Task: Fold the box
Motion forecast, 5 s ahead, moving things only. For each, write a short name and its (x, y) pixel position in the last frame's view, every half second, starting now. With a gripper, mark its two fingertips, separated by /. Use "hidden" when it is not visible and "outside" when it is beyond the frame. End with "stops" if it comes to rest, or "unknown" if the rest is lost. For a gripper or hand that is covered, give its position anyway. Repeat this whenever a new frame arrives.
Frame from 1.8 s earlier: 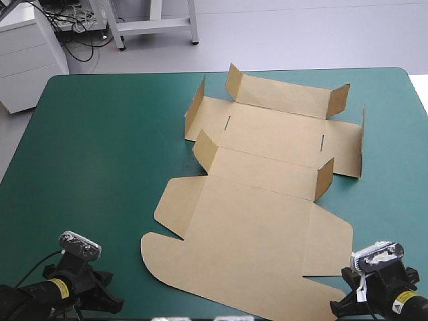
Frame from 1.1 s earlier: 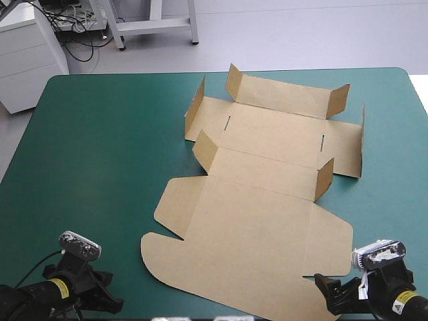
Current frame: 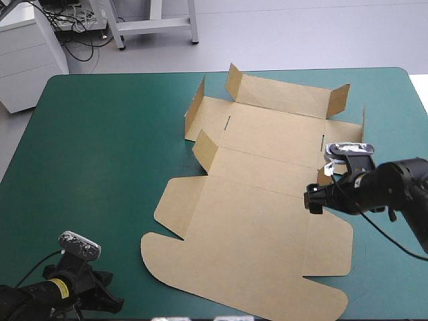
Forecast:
brown cardboard box: (262, 194) (262, 194) (262, 194) (262, 194) (262, 193) (262, 186) (262, 179) (262, 173) (257, 179) (234, 198) (233, 196)
left gripper: (107, 274)/(112, 276) (107, 274)/(112, 276) (107, 274)/(112, 276) (107, 274)/(112, 276) (107, 274)/(112, 276) (107, 274)/(112, 276) (107, 274)/(112, 276) (107, 274)/(112, 276) (94, 238)/(99, 240) (77, 221)/(83, 223) (76, 219)/(81, 221)
right gripper: (310, 207)/(355, 204) (301, 183)/(342, 188) (317, 177)/(355, 185) (312, 182)/(344, 187) (322, 177)/(326, 177) (305, 150)/(309, 149) (288, 124)/(291, 122) (270, 100)/(273, 97) (255, 104)/(256, 101) (221, 133)/(222, 129) (217, 134)/(217, 130)

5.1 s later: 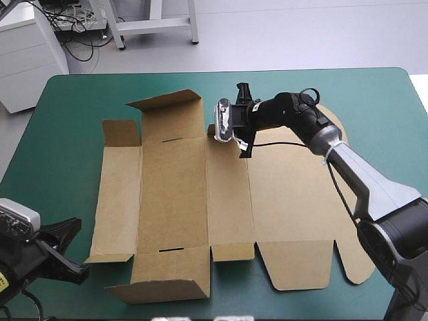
left gripper: (76, 219)/(81, 221) (75, 218)/(80, 221) (75, 215)/(80, 218) (73, 212)/(78, 214) (92, 192)/(98, 195) (106, 163)/(110, 166) (112, 140)/(116, 145) (79, 150)/(82, 159) (77, 165)/(85, 173) (77, 203)/(99, 192) (92, 226)/(114, 211)
right gripper: (217, 134)/(217, 130) (218, 138)/(224, 116) (251, 136)/(271, 111) (314, 128)/(327, 122) (334, 123)/(339, 121) (344, 160)/(349, 158) (357, 187)/(361, 186) stops

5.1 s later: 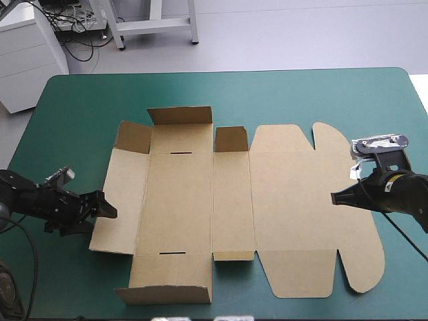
brown cardboard box: (236, 203) (236, 203) (236, 203) (237, 203) (240, 197) (238, 174) (236, 164) (238, 190) (240, 217) (235, 229) (231, 232)
left gripper: (96, 229)/(117, 214) (111, 228)/(129, 217) (117, 226)/(128, 219) (123, 224)/(127, 222) (129, 207)/(131, 205) (134, 158)/(137, 158) (149, 121)/(151, 124) (175, 133)/(177, 137) (201, 146)/(202, 150) (202, 162)/(202, 166) (198, 168)/(199, 172)
right gripper: (357, 185)/(362, 184) (355, 185)/(360, 183) (355, 185)/(360, 183) (355, 185)/(360, 183) (355, 185)/(359, 183) (359, 180)/(364, 179) (366, 172)/(371, 171) (369, 170)/(374, 168) (372, 167)/(377, 165) (368, 167)/(383, 165) (360, 158)/(402, 159)

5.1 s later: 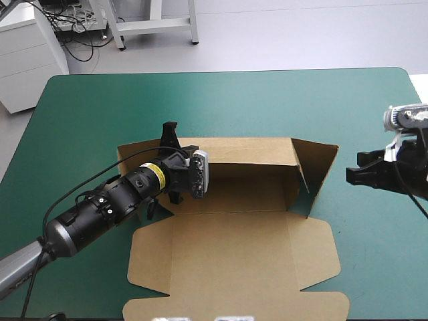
left gripper: (198, 169)/(199, 173) (198, 169)/(199, 173) (198, 168)/(199, 172) (198, 168)/(199, 172) (198, 167)/(199, 171) (199, 165)/(199, 169) (199, 165)/(200, 169) (200, 163)/(201, 167) (201, 162)/(202, 166) stops
right gripper: (358, 156)/(407, 157) (331, 137)/(376, 140) (309, 121)/(352, 127) (311, 123)/(350, 131) (310, 131)/(347, 138) (306, 144)/(340, 154) (309, 152)/(341, 160) (305, 171)/(325, 174) (300, 189)/(309, 187) (286, 197)/(289, 193) (272, 194)/(274, 190)

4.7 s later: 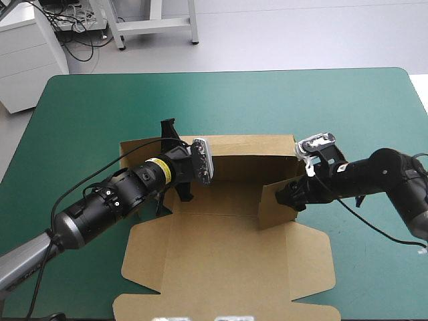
brown cardboard box: (224, 235) (224, 235) (224, 235) (224, 235) (231, 233) (239, 231) (241, 223) (241, 216) (241, 220) (239, 224) (241, 218)
left gripper: (203, 160)/(204, 164) (203, 160)/(204, 164) (202, 165)/(203, 169) (201, 165)/(202, 169) (188, 169)/(194, 185) (172, 173)/(186, 203) (162, 174)/(178, 207) (169, 172)/(181, 196) (136, 152)/(144, 165) (77, 127)/(83, 130) (61, 127)/(66, 130)
right gripper: (276, 197)/(279, 193) (268, 192)/(271, 188) (268, 190)/(271, 186) (276, 196)/(284, 182) (277, 190)/(286, 177) (276, 182)/(285, 172) (273, 170)/(282, 161) (276, 158)/(284, 152) (285, 160)/(291, 156) (286, 161)/(292, 158) (280, 148)/(286, 146)

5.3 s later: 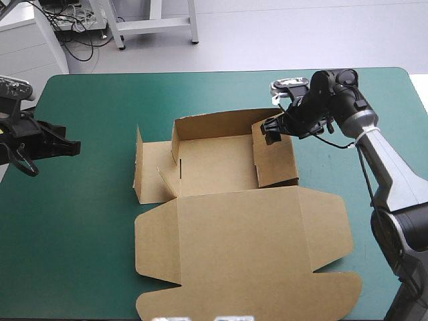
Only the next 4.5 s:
brown cardboard box: (239, 217) (239, 215) (239, 215) (239, 215) (240, 215) (245, 212) (270, 184) (291, 158) (282, 155) (282, 154)
left gripper: (61, 126)/(66, 130) (61, 126)/(66, 130) (61, 126)/(66, 130) (61, 126)/(66, 130) (61, 126)/(66, 130) (62, 126)/(67, 130) (83, 127)/(87, 131) (107, 127)/(111, 131) (156, 120)/(157, 118) (183, 107)/(184, 104)
right gripper: (267, 144)/(298, 137) (270, 125)/(303, 121) (272, 134)/(303, 130) (272, 146)/(299, 143) (284, 145)/(289, 144) (285, 141)/(291, 139) (331, 110)/(337, 109) (373, 83)/(378, 81) (369, 81)/(375, 80) (369, 81)/(374, 80)

